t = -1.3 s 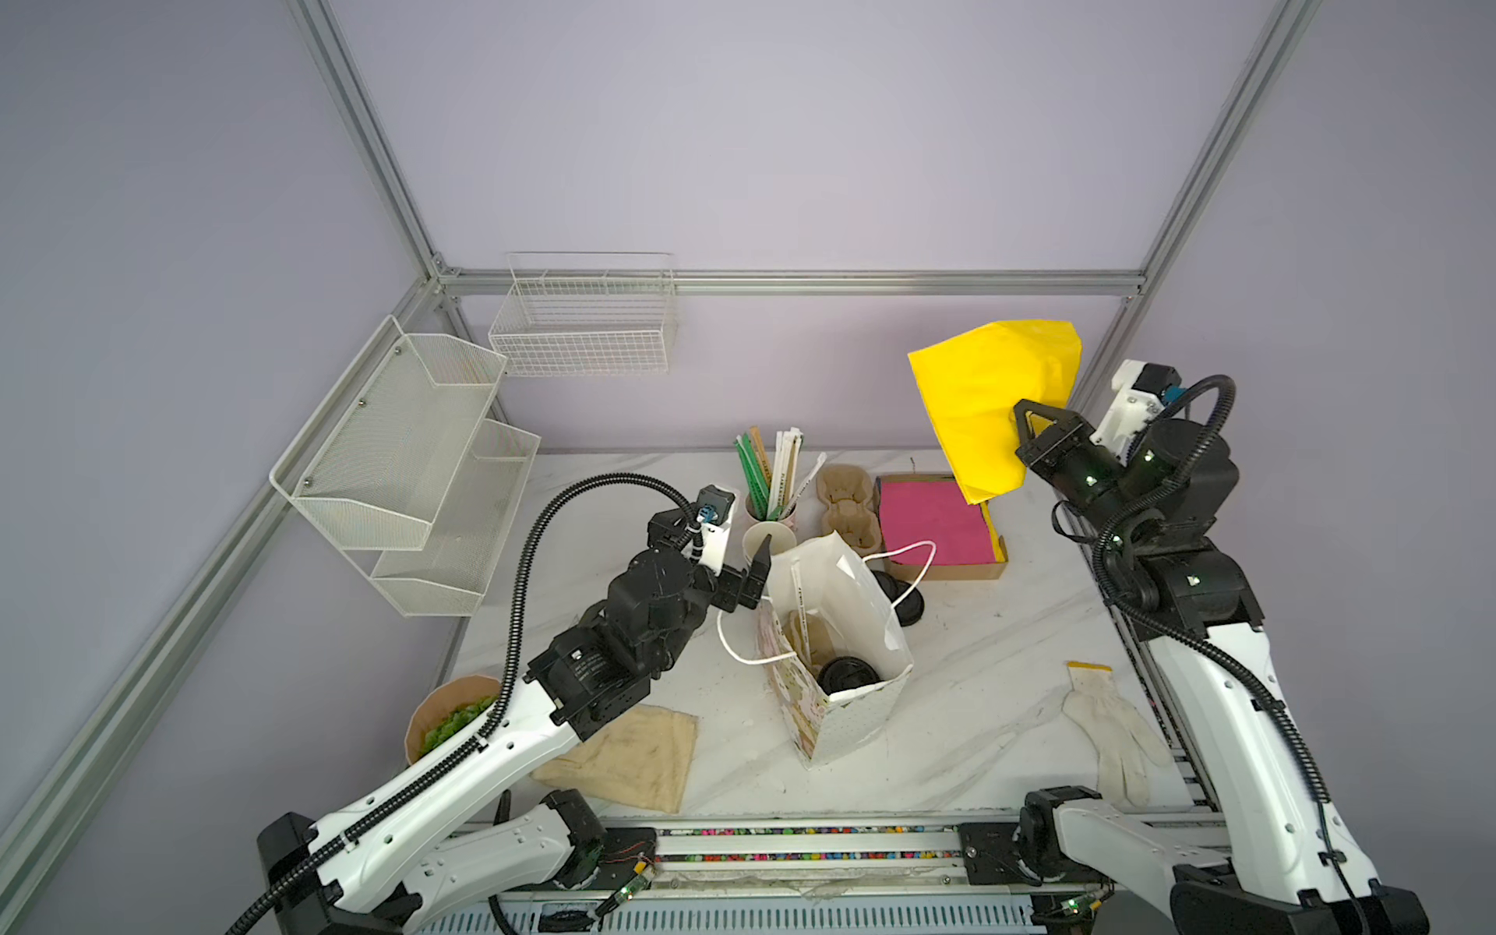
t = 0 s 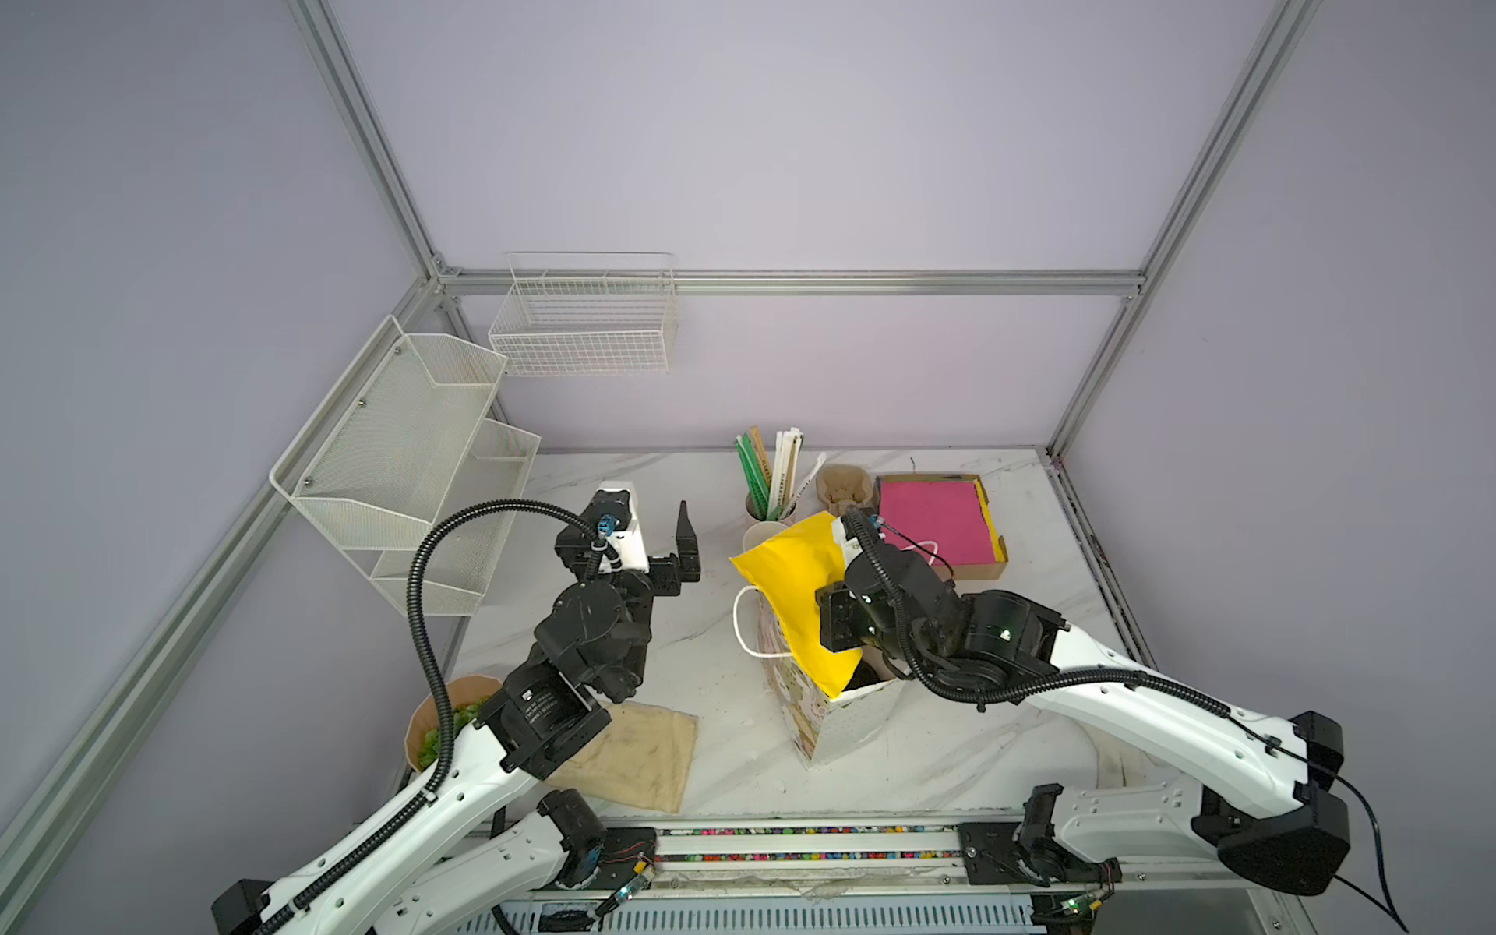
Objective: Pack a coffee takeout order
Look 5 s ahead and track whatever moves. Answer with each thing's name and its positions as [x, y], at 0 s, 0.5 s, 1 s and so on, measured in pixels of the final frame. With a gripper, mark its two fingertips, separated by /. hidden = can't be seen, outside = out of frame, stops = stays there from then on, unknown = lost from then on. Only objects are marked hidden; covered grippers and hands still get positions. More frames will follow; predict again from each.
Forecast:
yellow napkin: [806, 598] [813, 613] [814, 628] [816, 636] [811, 633] [813, 626] [825, 623] stops
robot's left gripper: [599, 502]/[683, 504] [631, 502]/[711, 515] [653, 488]/[731, 496] [651, 503]/[727, 502] [645, 501]/[721, 499] [644, 501]/[720, 498] [642, 499]/[718, 496] [636, 496]/[709, 490] [617, 511]/[683, 498] [605, 525]/[671, 510] [592, 544]/[657, 531]
robot's right gripper: [817, 596]/[820, 595] [815, 626]/[818, 625] [806, 639]/[808, 639] [802, 650]/[805, 649] [795, 641]/[798, 641] [792, 622]/[806, 619] [779, 586]/[812, 581] [768, 540]/[833, 532] [919, 437]/[987, 461] [969, 465]/[1029, 498] [962, 505]/[1019, 533]

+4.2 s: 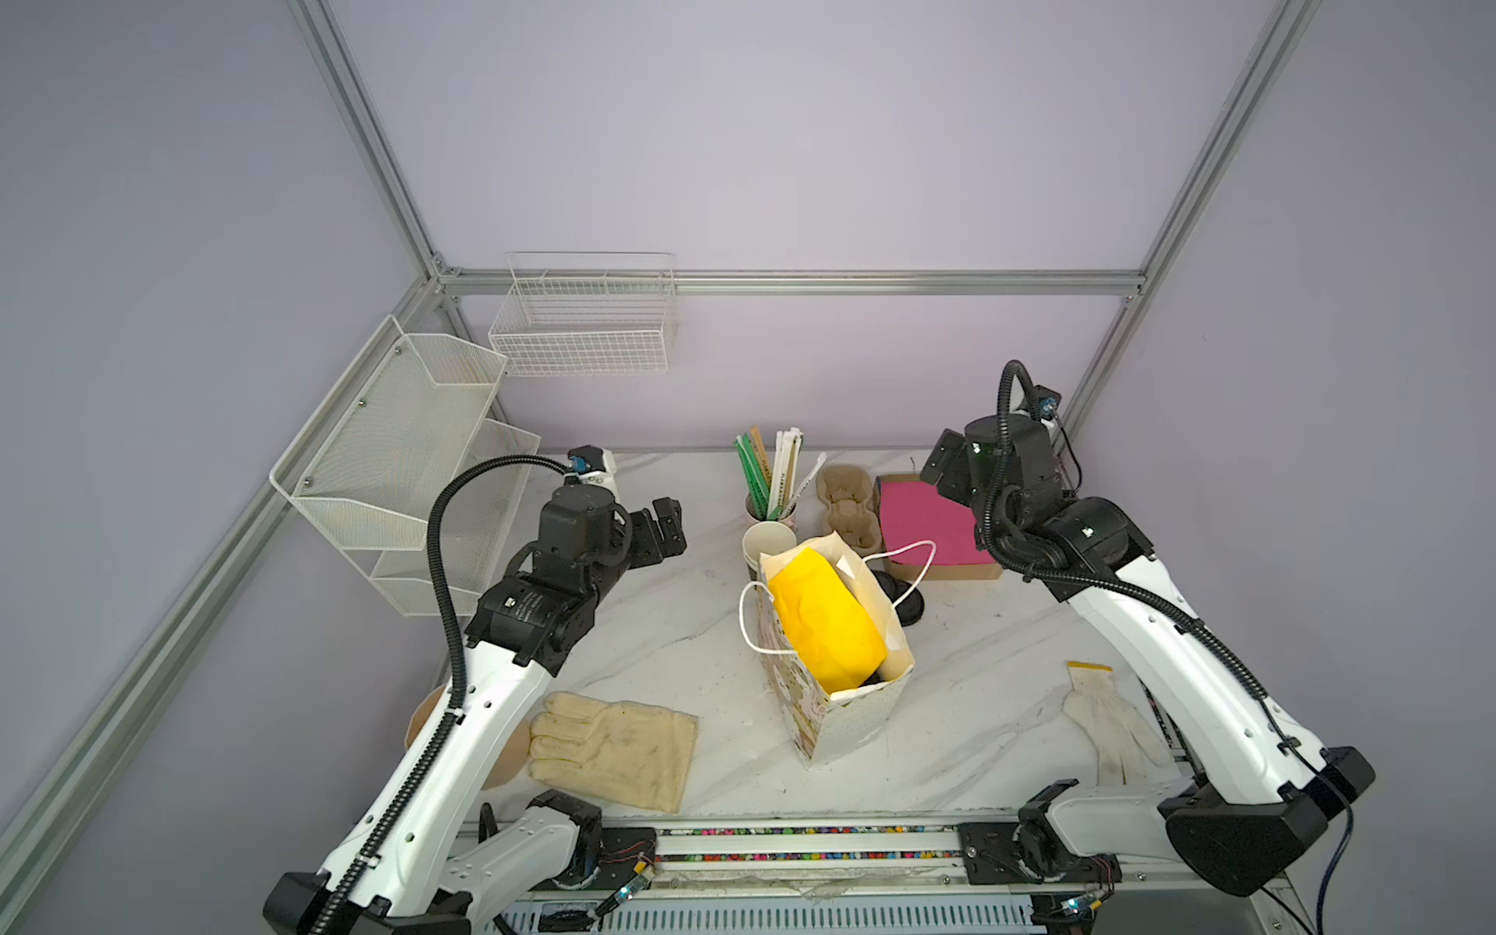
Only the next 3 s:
robot's left gripper: [613, 521]/[678, 506] [601, 536]/[666, 522] [590, 542]/[654, 529] [551, 558]/[611, 538] [544, 582]/[604, 566] [557, 577]/[615, 567] [560, 574]/[618, 565]
robot's right gripper: [943, 442]/[1009, 471] [972, 468]/[1031, 502] [967, 509]/[1024, 533] [954, 528]/[1011, 542] [967, 539]/[1023, 553] stops

